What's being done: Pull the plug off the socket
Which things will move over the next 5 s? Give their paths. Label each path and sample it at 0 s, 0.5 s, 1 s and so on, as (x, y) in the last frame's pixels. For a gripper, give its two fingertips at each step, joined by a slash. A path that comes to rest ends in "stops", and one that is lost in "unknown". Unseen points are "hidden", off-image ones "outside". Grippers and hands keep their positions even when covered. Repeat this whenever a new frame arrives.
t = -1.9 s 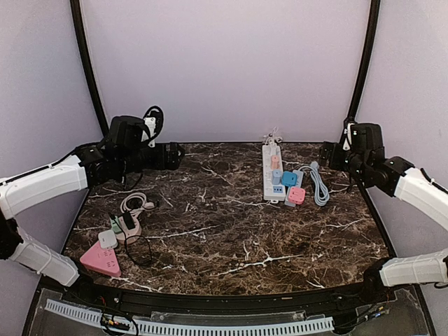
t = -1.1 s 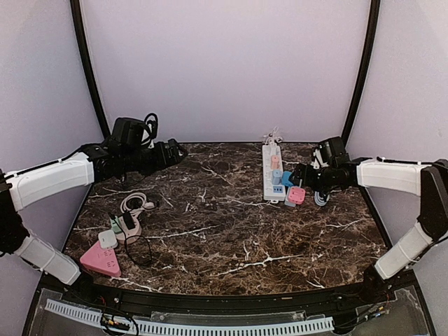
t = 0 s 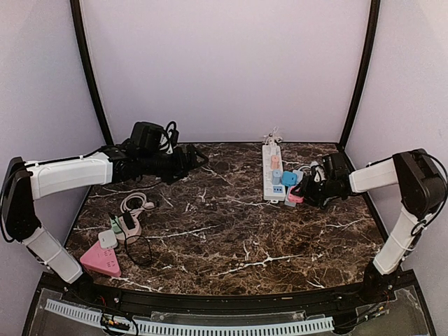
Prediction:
pink square plug adapter: (295, 195) (295, 206) (295, 217) (285, 235) (284, 240) stops
blue square plug adapter: (289, 178) (286, 190) (283, 202) (271, 220) (270, 223) stops
short grey-blue power strip: (294, 188) (292, 199) (290, 210) (279, 228) stops
robot's left gripper: (189, 173)/(208, 161) (196, 180)/(215, 167) (209, 187)/(227, 175) (240, 204)/(256, 193) (270, 215)/(278, 210) (278, 217)/(282, 215) (277, 223)/(279, 222) stops
robot's right gripper: (291, 192)/(299, 198) (294, 192)/(297, 194) (295, 211)/(297, 213) (284, 236)/(286, 238) (284, 243)/(289, 247) (285, 241)/(292, 247) (282, 240)/(288, 245) (286, 238)/(288, 240) (288, 237)/(290, 239) stops

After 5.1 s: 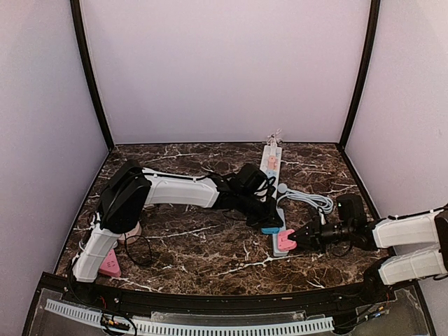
pink square plug adapter: (286, 240) (286, 235) (289, 225) (303, 218) (312, 222) stops
robot's left gripper: (280, 225)/(280, 225) (280, 226)/(281, 226) (279, 231)/(280, 230) (284, 220)/(287, 218) (266, 212)/(269, 211) (255, 210)/(258, 209) (256, 210)/(259, 209) (255, 211)/(260, 209) (255, 220)/(264, 215) (256, 227)/(266, 220) (260, 228)/(267, 221)
robot's right gripper: (289, 237)/(291, 240) (290, 234)/(292, 237) (291, 227)/(292, 230) (308, 214)/(311, 216) (321, 218)/(325, 219) (312, 218)/(316, 220) (308, 221)/(318, 224) (303, 212)/(315, 215) (283, 215)/(283, 215) (277, 221)/(278, 221) (276, 223)/(277, 223)

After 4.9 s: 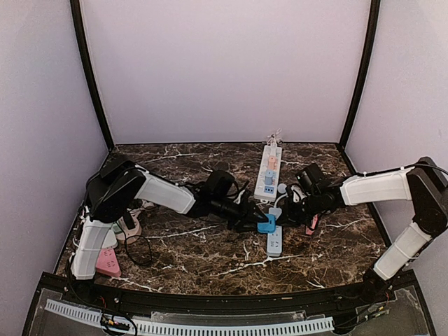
blue square plug adapter: (266, 223) (267, 222) (267, 223) (267, 222) (266, 222) (266, 220) (264, 212) (246, 189) (195, 167) (164, 169) (158, 174)
robot's left gripper: (260, 228)/(267, 221) (265, 226)/(267, 223) (265, 226)/(267, 223) (265, 226)/(267, 224) (265, 226)/(266, 224) (266, 222)/(267, 220) (266, 215)/(267, 213) (245, 194)/(247, 193) (194, 165)/(198, 166) (163, 167)/(166, 169) (156, 171)/(159, 174)
robot's right gripper: (277, 223)/(277, 223) (277, 223)/(277, 223) (276, 222)/(277, 222) (276, 223)/(277, 223) (276, 223)/(276, 223) (273, 221)/(273, 221) (271, 221)/(272, 222) (277, 192)/(281, 194) (279, 181)/(294, 186) (279, 175)/(299, 180) (279, 176)/(298, 180)

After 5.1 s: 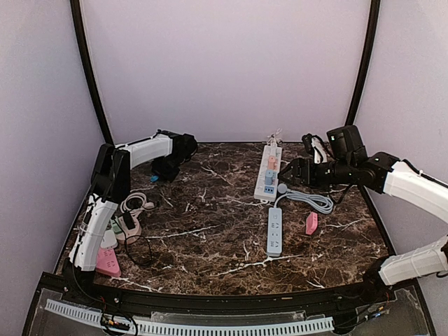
long white power strip: (269, 174) (269, 174) (269, 174) (269, 174) (268, 174) (266, 175) (241, 192) (226, 208) stops
small light-blue charger plug: (270, 177) (270, 177) (270, 177) (270, 177) (269, 177) (267, 178) (246, 198) (233, 215) hidden hidden hidden
small salmon-pink charger plug: (272, 162) (272, 162) (272, 162) hidden hidden hidden hidden (223, 196) stops
robot's left gripper: (155, 174)/(159, 177) (154, 174)/(162, 181) (157, 173)/(171, 180) (166, 179)/(182, 181) (176, 184)/(192, 183) (181, 189)/(196, 186) (194, 193)/(205, 186) (217, 203)/(219, 201) (223, 209)/(223, 209) (225, 214)/(225, 214) (225, 213)/(225, 213)
robot's right gripper: (279, 176)/(298, 180) (278, 181)/(299, 185) (272, 183)/(296, 187) (263, 170)/(281, 173) (265, 174)/(276, 175) (262, 176)/(269, 177) (240, 197)/(247, 196) (227, 216)/(234, 214) stops

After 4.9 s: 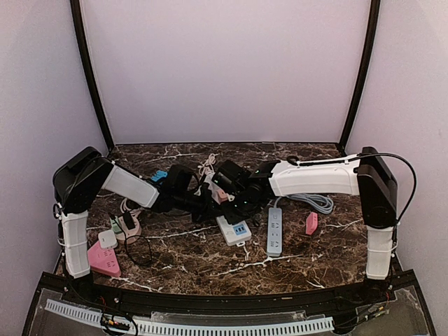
small light-blue charger plug: hidden hidden hidden (266, 178) (281, 164) (287, 168) (293, 173) (295, 176) stops
robot's left gripper: (225, 213)/(225, 213) (226, 214)/(226, 214) (226, 214)/(226, 214) (231, 214)/(231, 213) (229, 208)/(230, 207) (226, 201)/(227, 200) (225, 201)/(226, 200) (224, 202)/(226, 201) (223, 201)/(225, 200) (209, 197)/(210, 196) (209, 192)/(209, 192)
robot's right gripper: (230, 218)/(237, 215) (231, 217)/(238, 214) (232, 203)/(240, 201) (268, 170)/(275, 170) (279, 166)/(284, 169) (286, 167)/(290, 170) (293, 171)/(297, 174) (294, 171)/(303, 177) (290, 164)/(304, 170) (240, 179)/(257, 177) (217, 198)/(232, 192)

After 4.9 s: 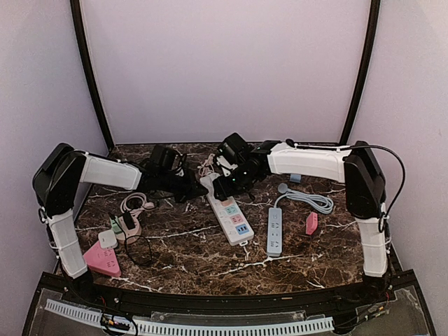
small salmon-pink charger plug: (224, 197) (225, 197) (226, 197) (226, 197) (227, 195) (226, 189) (239, 175) (255, 166) (262, 175) stops
robot's left gripper: (207, 192)/(208, 192) (214, 194)/(214, 194) (217, 195)/(217, 195) (217, 196)/(217, 196) (216, 197)/(216, 197) (218, 197)/(218, 197) (221, 198)/(221, 198) (221, 199)/(221, 199) (220, 184)/(220, 184) (217, 181)/(217, 181) (214, 181)/(215, 181)
robot's right gripper: (217, 196)/(232, 190) (217, 197)/(228, 192) (220, 196)/(227, 193) (220, 196)/(227, 193) (220, 194)/(227, 191) (223, 184)/(230, 182) (242, 164)/(249, 164) (252, 157)/(258, 158) (260, 170)/(264, 172) (261, 169)/(266, 173) (262, 170)/(273, 176)

